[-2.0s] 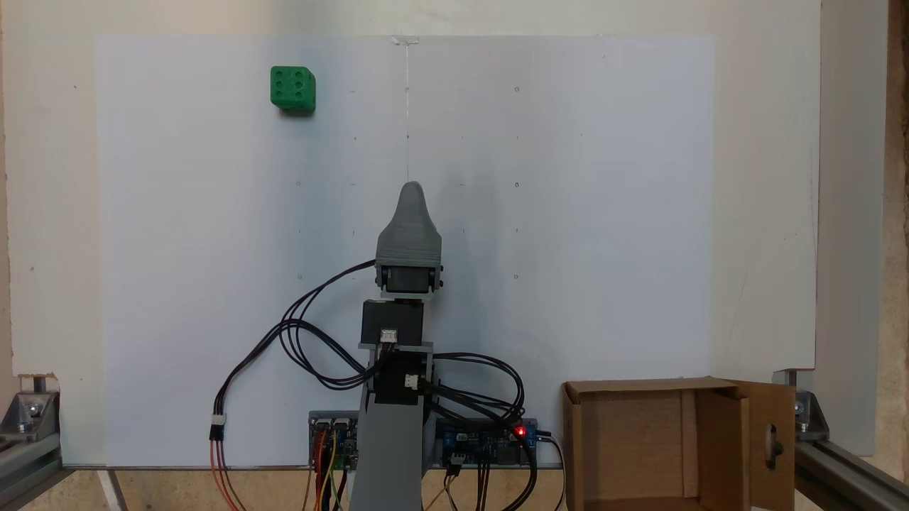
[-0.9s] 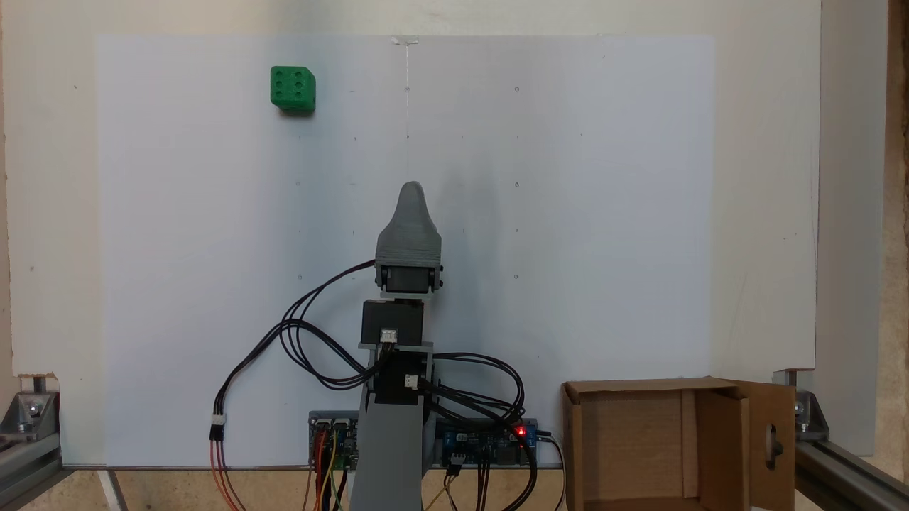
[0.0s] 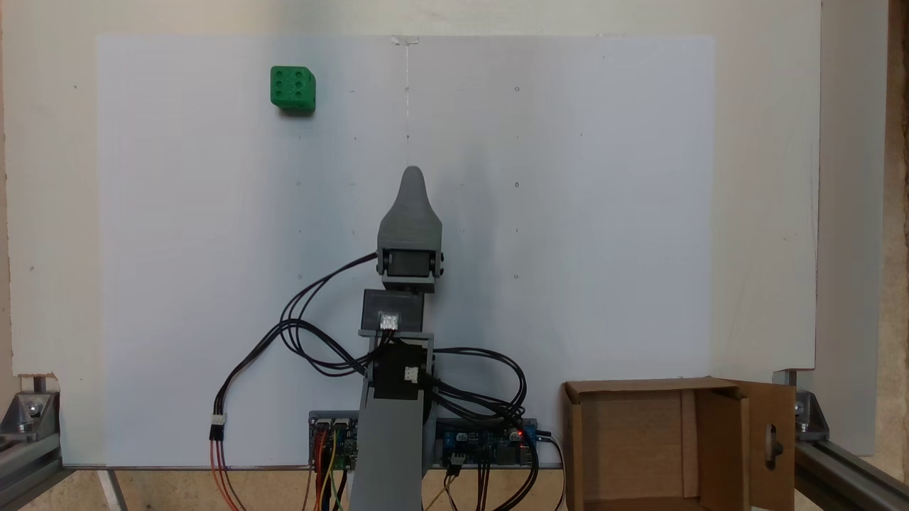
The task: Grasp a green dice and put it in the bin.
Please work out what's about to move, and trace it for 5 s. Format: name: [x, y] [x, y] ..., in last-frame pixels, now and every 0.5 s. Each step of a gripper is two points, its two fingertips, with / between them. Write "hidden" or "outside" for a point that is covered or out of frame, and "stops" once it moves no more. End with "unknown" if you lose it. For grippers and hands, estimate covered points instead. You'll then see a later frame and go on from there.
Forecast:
gripper: [409, 171]/[410, 185] [407, 107]/[407, 151] [383, 128]/[379, 189] [347, 102]/[343, 167] [285, 48]/[285, 118] [282, 32]/[281, 99] [288, 38]/[279, 102] [277, 41]/[270, 106] [283, 45]/[276, 108] [291, 47]/[283, 108] [290, 38]/[281, 99]

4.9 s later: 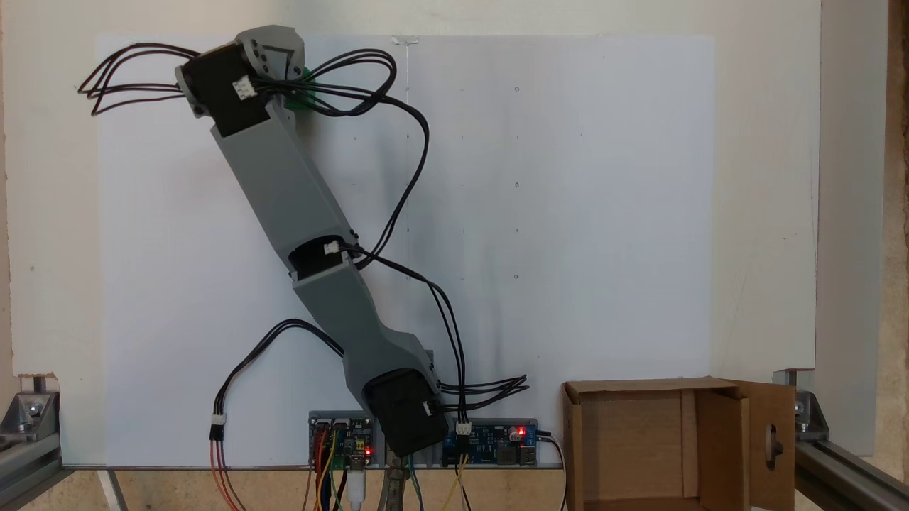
gripper: [289, 38]/[281, 99] [291, 39]/[282, 99] [297, 46]/[288, 103] [298, 49]/[289, 105] [301, 52]/[292, 107] [302, 54]/[293, 108] [302, 49]/[294, 102] [300, 66]/[294, 102] [301, 74]/[297, 102] [313, 96]/[308, 124] [405, 102]/[392, 130]

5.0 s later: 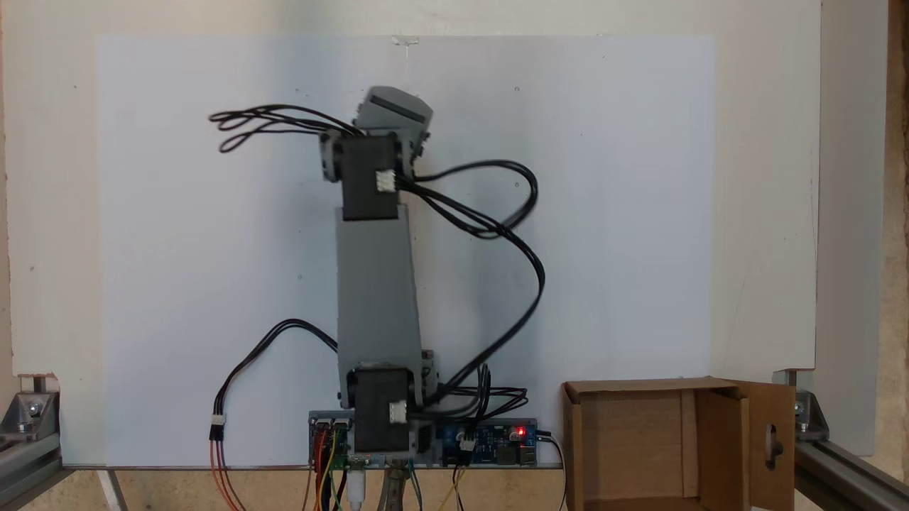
green dice: hidden hidden [648, 417] [661, 436] [670, 434] [670, 426] stops
gripper: [405, 102]/[392, 130] [575, 229]/[551, 249] [673, 403]/[642, 410] [707, 447]/[676, 451] [707, 441]/[667, 446] [751, 472]/[695, 473] [707, 295]/[653, 318] [472, 123]/[453, 183] [376, 103]/[379, 159] [411, 127]/[407, 170] [405, 148]/[404, 170]

